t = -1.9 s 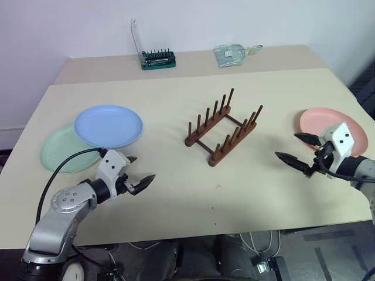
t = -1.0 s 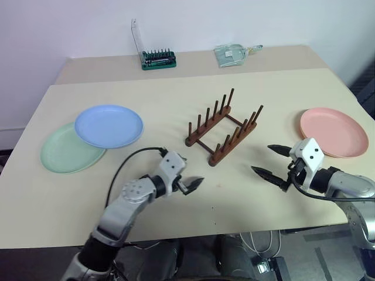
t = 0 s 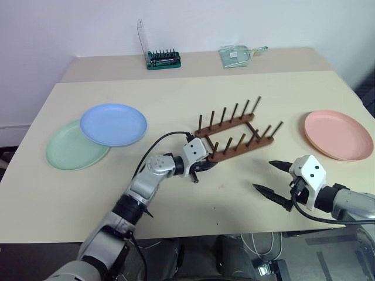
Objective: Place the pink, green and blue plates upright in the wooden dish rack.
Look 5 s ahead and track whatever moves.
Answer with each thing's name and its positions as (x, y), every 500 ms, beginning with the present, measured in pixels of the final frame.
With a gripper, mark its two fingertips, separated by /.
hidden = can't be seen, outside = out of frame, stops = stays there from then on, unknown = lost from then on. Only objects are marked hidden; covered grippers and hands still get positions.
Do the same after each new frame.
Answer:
wooden dish rack: (234, 133) (234, 134) (233, 136) (231, 127) (230, 123) stops
pink plate: (338, 135) (336, 134) (334, 133) (331, 132) (332, 132) (332, 131) (314, 111) (291, 85) (272, 84) (266, 100) (268, 103)
green plate: (79, 144) (77, 145) (76, 146) (74, 147) (73, 147) (73, 148) (72, 149) (71, 149) (71, 150) (69, 151) (71, 148)
blue plate: (114, 125) (112, 125) (110, 126) (109, 126) (108, 127) (107, 127) (107, 127) (106, 127) (106, 128) (104, 128) (106, 126)
left gripper: (218, 163)/(209, 153) (217, 167)/(210, 158) (216, 172)/(212, 162) (215, 160)/(209, 152) (212, 157)/(206, 149) (220, 163)/(216, 153) (220, 163)/(215, 153) (216, 162)/(211, 152) (214, 161)/(208, 152) (184, 110)/(163, 104) (96, 120)/(70, 121)
right gripper: (253, 184)/(268, 162) (255, 173)/(269, 158) (258, 161)/(270, 154) (254, 148)/(266, 143) (280, 150)/(296, 138) (304, 145)/(314, 138) (300, 116)/(307, 111) (289, 81)/(294, 78) (278, 68)/(283, 66) (290, 50)/(305, 41) (259, 70)/(274, 52)

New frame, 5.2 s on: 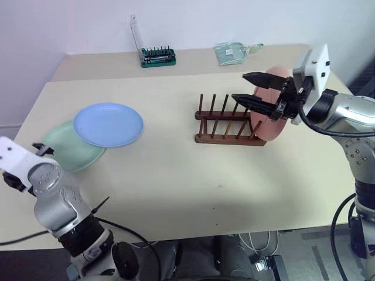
wooden dish rack: (231, 123) (231, 123) (231, 123) (229, 123) (221, 122) (221, 122) (219, 121) stops
pink plate: (271, 104) (272, 104) (271, 104) (268, 103) (258, 101) (258, 100) (256, 100) stops
green plate: (73, 145) (74, 143) (73, 113) (83, 58) (153, 69) (177, 80) (206, 76) (234, 73) (238, 74) (234, 73) (230, 72)
blue plate: (108, 125) (112, 125) (117, 125) (114, 123) (105, 126) (105, 126) (103, 127) (100, 127) stops
left gripper: (52, 149)/(28, 153) (69, 158)/(52, 161) (52, 126)/(44, 130) (45, 61)/(41, 65) (118, 67)/(114, 70) (142, 81)/(137, 83) (162, 110)/(154, 104) (182, 139)/(170, 125) (186, 150)/(173, 134) stops
right gripper: (231, 95)/(242, 76) (211, 134)/(218, 113) (194, 151)/(200, 127) (185, 136)/(194, 103) (180, 120)/(184, 91) (189, 115)/(189, 104) (208, 102)/(212, 96) (227, 89)/(236, 88) (230, 87)/(238, 87) (226, 84)/(235, 83) (221, 84)/(231, 83)

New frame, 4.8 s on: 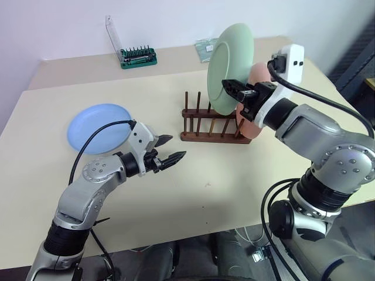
green plate: (230, 69) (230, 77) (226, 94) (225, 101) (228, 101) (225, 101) (223, 101) stops
blue plate: (98, 129) (98, 129) (100, 128) (102, 128) (110, 120) (131, 87) (163, 64) (166, 62) (171, 51) (186, 64) (196, 80)
left gripper: (187, 152)/(173, 136) (187, 152)/(173, 137) (187, 151)/(173, 136) (144, 114)/(119, 109) (93, 124)/(75, 126) (103, 87)/(94, 91) (125, 62)/(122, 66) (109, 60)/(101, 67) (38, 50)/(13, 68) (90, 85)/(64, 93) (135, 113)/(108, 113)
right gripper: (221, 81)/(231, 80) (221, 88)/(230, 87) (217, 89)/(234, 84) (220, 75)/(239, 53) (185, 107)/(193, 79) (176, 120)/(181, 88) (169, 125)/(169, 94) (175, 108)/(170, 98) (174, 93)/(172, 86) (183, 78)/(186, 74) (189, 70)/(196, 69)

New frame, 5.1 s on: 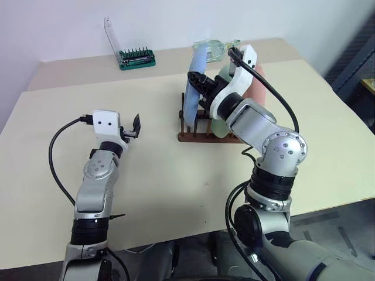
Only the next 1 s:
blue plate: (195, 85) (195, 100) (193, 102)
left gripper: (138, 114)/(111, 113) (145, 117)/(118, 112) (140, 132)/(115, 125)
right gripper: (187, 73)/(195, 72) (202, 57)/(225, 37) (282, 156)/(299, 145)

